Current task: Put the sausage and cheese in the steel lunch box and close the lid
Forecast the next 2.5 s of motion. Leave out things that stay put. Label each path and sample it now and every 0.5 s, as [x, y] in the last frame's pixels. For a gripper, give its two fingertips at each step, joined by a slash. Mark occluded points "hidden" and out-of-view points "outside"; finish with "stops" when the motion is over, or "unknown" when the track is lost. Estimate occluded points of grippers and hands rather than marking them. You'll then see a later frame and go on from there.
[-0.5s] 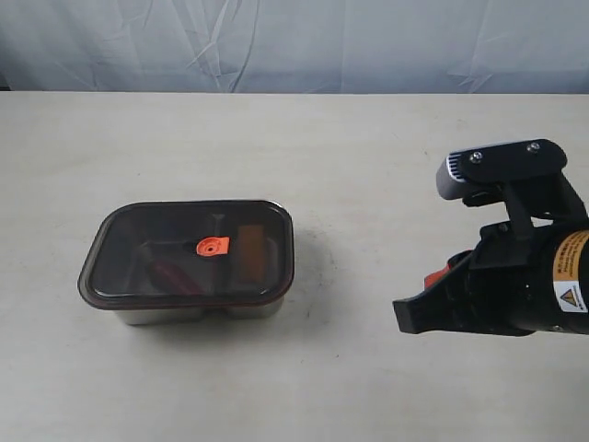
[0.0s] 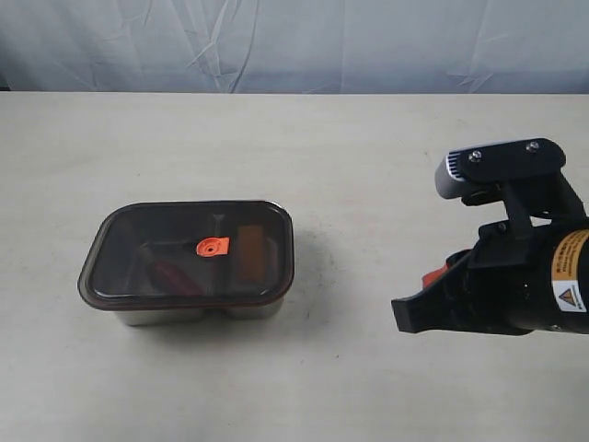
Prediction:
robot's right gripper: [433, 286]/[433, 286] outside outside outside stops

